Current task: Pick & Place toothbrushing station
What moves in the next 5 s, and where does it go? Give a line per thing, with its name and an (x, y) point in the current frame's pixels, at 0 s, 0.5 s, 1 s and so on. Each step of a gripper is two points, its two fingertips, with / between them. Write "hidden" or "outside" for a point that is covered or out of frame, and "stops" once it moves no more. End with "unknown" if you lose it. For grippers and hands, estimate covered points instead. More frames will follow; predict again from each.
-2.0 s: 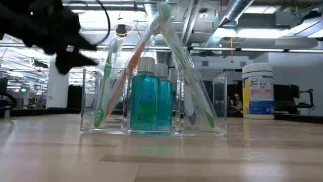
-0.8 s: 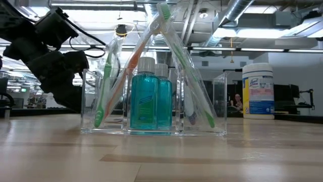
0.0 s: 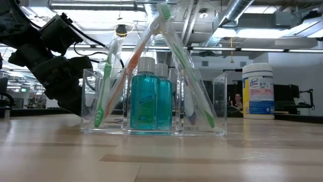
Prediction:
purple and white toothbrush in clear wrapper: (114, 119) (108, 104) (115, 52) (123, 23) hidden hidden hidden hidden (187, 1) (191, 0) (190, 1)
robot's left gripper: (89, 118)/(87, 114) (89, 114)/(89, 114) (97, 50)/(97, 50) (93, 19)/(93, 19) outside outside outside outside outside outside outside

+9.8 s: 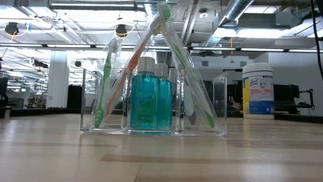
purple and white toothbrush in clear wrapper: hidden hidden hidden hidden hidden hidden (126, 3) (121, 7) (123, 25) (126, 46) (127, 64)
robot's left gripper: outside outside outside outside outside outside outside outside outside outside (146, 12)/(146, 9)

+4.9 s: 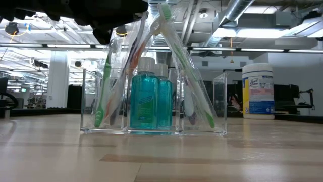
robot's left gripper: (146, 11)/(146, 7) (135, 22)/(134, 17) (133, 26)/(130, 16) (134, 5)/outside outside outside outside outside outside outside outside

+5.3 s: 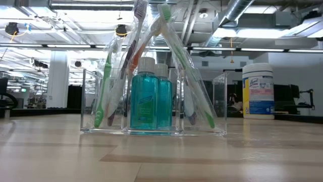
robot's left gripper: outside outside outside outside (53, 2)/outside (53, 8)/outside (53, 14)/outside outside outside outside outside
robot's right gripper: outside outside outside (276, 7)/(265, 20) (271, 28)/(260, 40) (279, 27)/(265, 39) stops

